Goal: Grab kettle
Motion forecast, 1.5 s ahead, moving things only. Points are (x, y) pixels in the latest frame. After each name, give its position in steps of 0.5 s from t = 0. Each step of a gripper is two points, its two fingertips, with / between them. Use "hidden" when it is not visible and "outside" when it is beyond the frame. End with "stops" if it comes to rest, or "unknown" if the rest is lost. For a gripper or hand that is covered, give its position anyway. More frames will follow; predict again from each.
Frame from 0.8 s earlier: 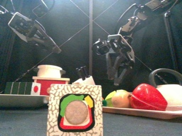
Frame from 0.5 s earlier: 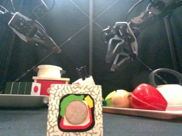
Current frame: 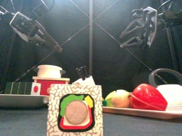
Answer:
robot's left gripper: (63, 48)/(57, 43) (64, 47)/(58, 41) (67, 37)/(62, 26) (72, 39)/(68, 26)
robot's right gripper: (125, 33)/(124, 45) (137, 44)/(135, 55) (158, 58)/(154, 66) (168, 70)/(163, 75)

